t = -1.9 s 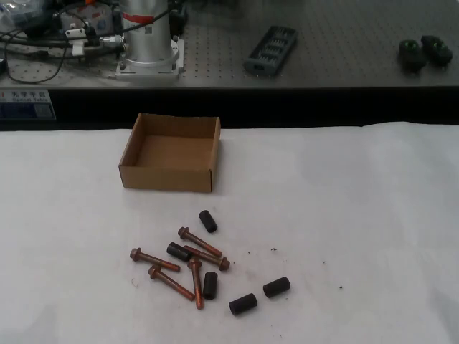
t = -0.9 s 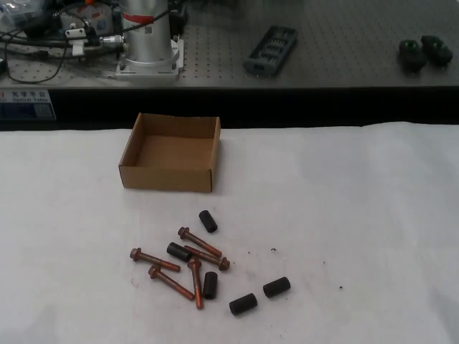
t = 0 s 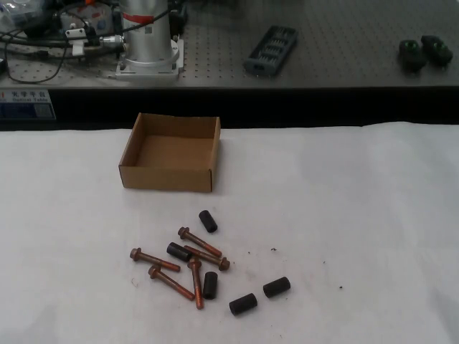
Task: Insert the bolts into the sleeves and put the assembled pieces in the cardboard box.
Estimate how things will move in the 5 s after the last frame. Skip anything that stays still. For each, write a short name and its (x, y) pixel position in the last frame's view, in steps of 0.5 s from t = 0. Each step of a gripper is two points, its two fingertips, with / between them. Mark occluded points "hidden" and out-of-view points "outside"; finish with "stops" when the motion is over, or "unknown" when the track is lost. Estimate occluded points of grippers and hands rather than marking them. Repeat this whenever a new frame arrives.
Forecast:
robot's left gripper: outside (17, 301)/(17, 301) (16, 289)/(16, 289) outside (20, 156)/(20, 155) outside outside outside outside outside outside
robot's right gripper: outside outside outside outside (376, 197)/(378, 198) (224, 184)/(226, 183) (199, 213)/(201, 211) (173, 263)/(184, 253) (157, 293)/(168, 280) (165, 300)/(174, 288) (176, 295)/(177, 293)

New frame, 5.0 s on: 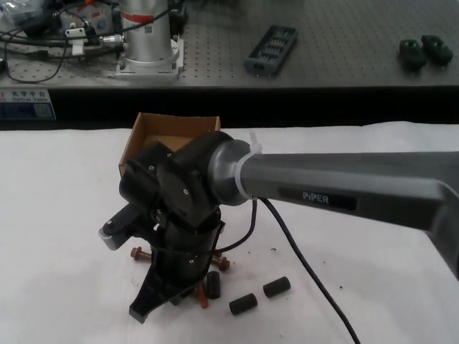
copper flange bolt: (174, 280) (174, 280) (174, 280) (173, 281) (173, 284) (158, 286) (124, 292) (106, 323) stops
robot's left gripper: outside outside outside outside outside outside outside outside outside outside (27, 257)/(28, 257)
robot's right gripper: (175, 295)/(177, 293) (167, 294)/(181, 279) (157, 268)/(168, 257) (172, 283)/(182, 272) (176, 288)/(181, 283) (144, 264)/(149, 264) (124, 290)/(129, 291) (91, 312)/(118, 323) (146, 273)/(167, 265) (265, 238)/(274, 232) (343, 226)/(347, 223)

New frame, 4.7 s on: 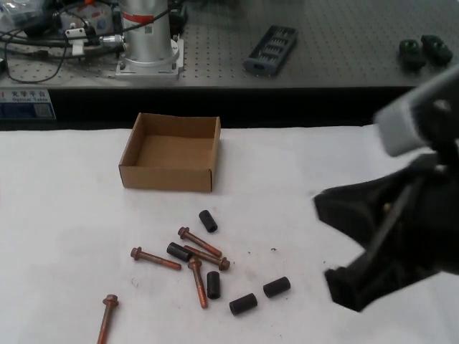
copper flange bolt: (105, 322) (105, 322) (105, 322) (105, 322) (123, 313) (136, 260) (102, 178) (69, 96) (62, 150) (71, 185) (73, 191)
robot's left gripper: outside (57, 299)/(81, 295) (64, 334)/(99, 327) outside/(120, 343) outside (142, 288)/(148, 287) (121, 174)/(126, 174) (68, 128)/(73, 128) (32, 140)/(38, 138) (71, 215)/(76, 215) (72, 215)/(77, 216)
robot's right gripper: (323, 197)/(324, 196) (343, 226)/(347, 224) (342, 226)/(346, 223) (342, 226)/(346, 223) (346, 233)/(350, 230) (349, 248)/(353, 245) (319, 253)/(321, 250) (249, 244)/(252, 242) (219, 270)/(231, 267) (208, 274)/(220, 271) (209, 284)/(228, 281)

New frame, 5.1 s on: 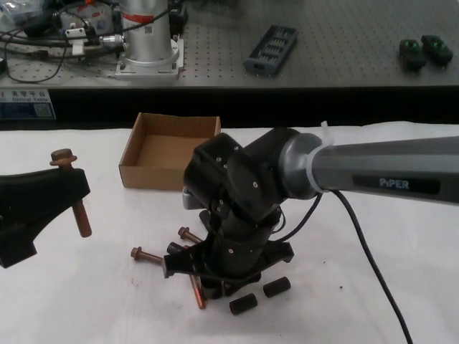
copper flange bolt: (73, 191) (73, 191) (75, 186) (106, 145) (208, 133) (240, 156) (242, 153) (244, 160) (244, 169) (253, 184) (266, 189)
black cylindrical sleeve: (215, 285) (220, 284) (229, 274) (267, 208) (283, 267) (273, 249) (266, 233) (264, 234) (265, 242) (269, 251) (269, 245)
robot's left gripper: (72, 215)/(77, 216) (72, 215)/(77, 216) (75, 209)/(79, 209) (107, 168)/(110, 167) (198, 150)/(201, 148) (237, 175)/(240, 173) (239, 174)/(242, 172) (241, 181)/(245, 180) (241, 184)/(244, 183) (251, 209)/(255, 208) (263, 205)/(267, 205)
robot's right gripper: (209, 291)/(228, 288) (223, 287)/(238, 285) (238, 270)/(245, 268) (264, 211)/(271, 210) (287, 277)/(292, 272) (277, 259)/(281, 252) (267, 238)/(271, 234) (265, 241)/(269, 236) (265, 240)/(269, 236) (270, 256)/(274, 252) (270, 254)/(274, 250)

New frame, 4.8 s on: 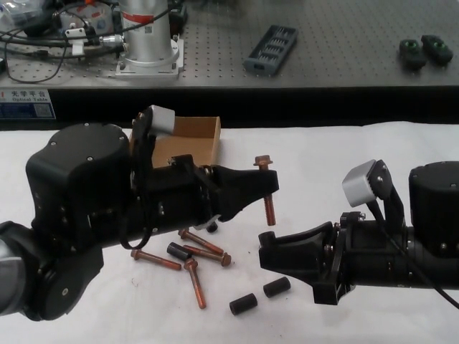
copper flange bolt: (267, 189) (265, 188) (263, 188) (265, 194) (266, 214) (270, 232) (263, 176) (217, 134) (200, 132) (193, 138) (186, 145)
black cylindrical sleeve: (269, 248) (270, 240) (271, 233) (270, 229) (268, 233) (269, 229) (261, 168) (215, 127) (198, 126) (191, 132) (184, 138)
robot's left gripper: (265, 209)/(269, 209) (260, 201)/(264, 200) (259, 205)/(263, 205) (260, 205)/(264, 205) (262, 233)/(266, 232) (254, 235)/(271, 231) (190, 197)/(201, 187) (71, 239)/(86, 240) (61, 278)/(67, 278) stops
robot's right gripper: (270, 255)/(274, 250) (272, 250)/(276, 246) (271, 239)/(276, 236) (270, 231)/(275, 228) (270, 236)/(274, 233) (269, 232)/(274, 229) (271, 191)/(275, 189) (208, 122)/(213, 122) (189, 123)/(194, 123) (184, 140)/(189, 141) (185, 139)/(191, 139)

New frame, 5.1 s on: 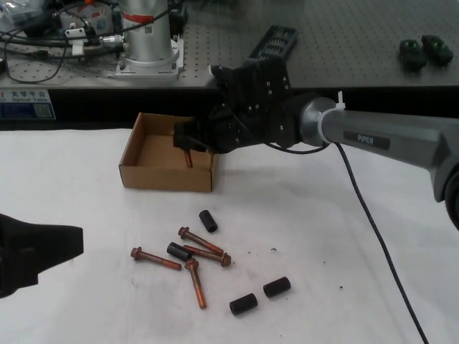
copper flange bolt: (154, 259) (154, 259) (154, 259) (154, 259) (154, 259) (159, 259) (160, 257) (153, 310) (148, 322) stops
robot's left gripper: (61, 281)/(66, 281) (61, 281)/(66, 281) (51, 254)/(57, 254) (50, 259)/(56, 260) (50, 260)/(56, 261) (50, 260)/(56, 261) (50, 260)/(56, 261) (50, 260)/(56, 261) (50, 260)/(56, 261) (53, 226)/(59, 226) (70, 215)/(93, 206)
robot's right gripper: (184, 138)/(192, 139) (182, 128)/(196, 129) (128, 236)/(141, 224) (141, 245)/(153, 231) (154, 265)/(165, 250) (166, 265)/(169, 262) (172, 259)/(177, 257) (160, 322)/(165, 321) (131, 323)/(158, 321) (206, 192)/(222, 188) (309, 110)/(316, 107)

